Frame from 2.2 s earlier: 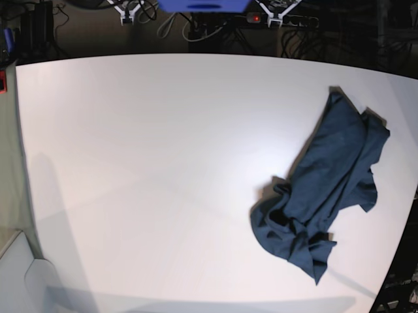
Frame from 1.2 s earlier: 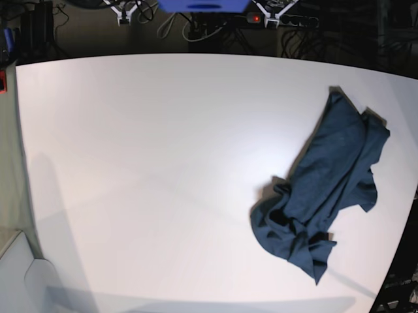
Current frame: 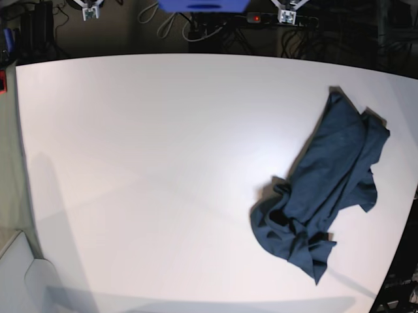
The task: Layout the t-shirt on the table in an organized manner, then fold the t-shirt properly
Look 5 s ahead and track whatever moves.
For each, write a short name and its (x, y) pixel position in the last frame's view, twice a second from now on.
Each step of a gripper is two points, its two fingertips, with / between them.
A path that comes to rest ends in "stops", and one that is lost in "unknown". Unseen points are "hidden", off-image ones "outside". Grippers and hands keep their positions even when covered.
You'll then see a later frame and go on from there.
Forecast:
dark blue t-shirt: (323, 188) (323, 188) (323, 188) (323, 188) (323, 188) (323, 188) (323, 188) (319, 192) (315, 194) (307, 198) (283, 184)
robot's left gripper: (275, 8)/(275, 8) (296, 30)/(296, 30) (350, 63)/(350, 63) (393, 79)/(383, 84) (401, 114)/(391, 121) (407, 126)/(397, 133) (397, 132)/(389, 140) (374, 143)/(365, 150) (373, 150)/(372, 150) (342, 179)/(341, 180) (234, 150)/(233, 150)
robot's right gripper: (99, 8)/(98, 8) (80, 25)/(79, 26) (73, 72)/(72, 72) (116, 124)/(111, 125) (190, 172)/(176, 176) (230, 194)/(216, 197) (208, 179)/(195, 182) (200, 166)/(187, 170) (200, 166)/(187, 170) (199, 167)/(186, 171) (147, 187)/(134, 189)

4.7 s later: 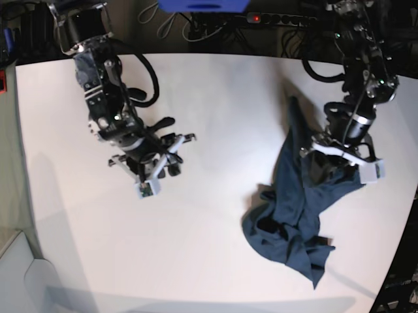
dark blue t-shirt: (303, 200) (270, 173) (266, 171) (264, 169) (263, 168) (263, 167) (263, 167) (263, 167) (263, 166) (262, 162) (262, 158)
robot's left gripper: (316, 182)/(315, 182) (204, 127)/(202, 126) (232, 130)/(200, 117) (288, 143)/(259, 145) (290, 132)/(262, 134) (290, 129)/(262, 132) (291, 130)/(262, 132) (291, 129)/(262, 131) (293, 128)/(265, 131) (304, 132)/(277, 136) (306, 130)/(278, 134)
robot's right gripper: (179, 172)/(166, 175) (141, 186)/(128, 188) (142, 185)/(129, 187) (168, 196)/(154, 198) (217, 199)/(198, 203) (231, 197)/(212, 201) (231, 190)/(212, 194) (229, 198)/(217, 200) (214, 217)/(213, 217) (164, 261)/(163, 261) (207, 215)/(192, 216)

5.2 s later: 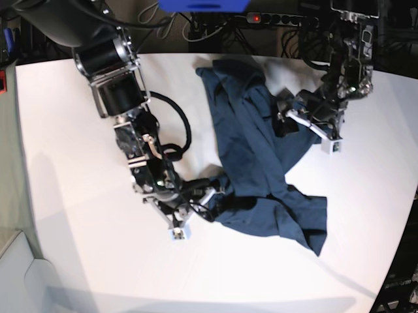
dark blue t-shirt: (262, 157) (262, 157) (262, 158) (249, 163) (230, 170) (228, 171) (226, 172) (217, 186) (203, 210) (189, 233) (182, 213)
robot's left gripper: (306, 129)/(278, 133) (306, 129)/(278, 133) (304, 136)/(275, 139) (301, 135)/(270, 135) stops
robot's right gripper: (206, 211)/(191, 212) (213, 205)/(199, 208) (210, 194)/(209, 194) (217, 246)/(216, 247) outside (192, 238)/(179, 241) (208, 194)/(187, 204) (197, 198)/(176, 207) (188, 227)/(186, 228) outside (193, 246)/(191, 248)

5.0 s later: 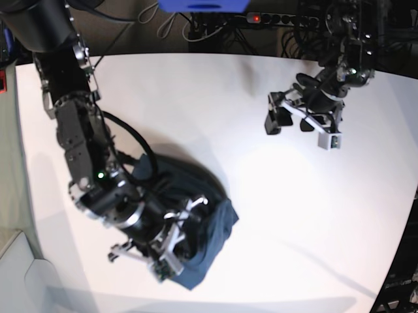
dark blue t-shirt: (182, 214) (182, 203) (183, 198) (183, 198) (183, 196) (183, 194) (182, 192) (182, 192) (183, 200) (183, 238) (160, 288)
robot's right gripper: (190, 256)/(187, 257) (207, 203)/(192, 213) (209, 210)/(196, 219) (198, 205)/(195, 207) (165, 275)/(164, 275) (186, 178)/(170, 188) (189, 144)/(165, 159) (190, 145)/(166, 159) (182, 178)/(179, 180) (164, 306)/(160, 308) outside

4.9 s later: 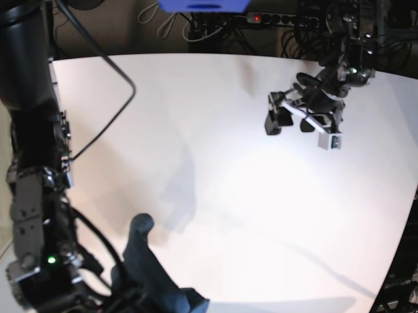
dark blue t-shirt: (157, 293) (182, 254) (142, 255) (127, 256) (212, 259) (231, 231) (207, 199) (196, 185) stops
robot's left gripper: (300, 131)/(269, 132) (301, 136)/(271, 137) (300, 134)/(270, 135) (300, 141)/(269, 141) (301, 142)/(270, 143) (325, 138)/(296, 142) (364, 139)/(337, 149) (366, 155)/(340, 166) (378, 141)/(353, 154) (384, 142)/(360, 156) (384, 140)/(360, 154)
robot's right gripper: outside outside outside outside outside outside (103, 269)/(95, 271) (128, 213)/(98, 221) (56, 230)/(31, 224) (157, 171)/(129, 181) (222, 129)/(200, 145)

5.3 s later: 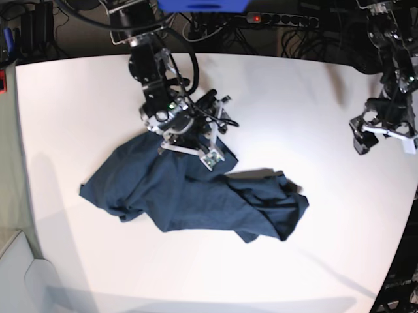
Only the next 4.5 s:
dark blue t-shirt: (194, 183) (187, 184) (185, 190) (174, 187) stops
robot's left gripper: (384, 138)/(359, 151) (383, 137)/(359, 151) (383, 142)/(359, 156) (360, 152)/(334, 163) (303, 179)/(273, 184) (292, 173)/(264, 181) (280, 179)/(252, 184) (278, 176)/(251, 181) (285, 181)/(263, 188) (280, 181)/(269, 185)
robot's right gripper: (222, 131)/(201, 145) (197, 135)/(196, 136) (135, 238)/(133, 238) (59, 238)/(57, 238) (71, 216)/(70, 215) (72, 210)/(70, 210) (71, 207)/(69, 207) stops

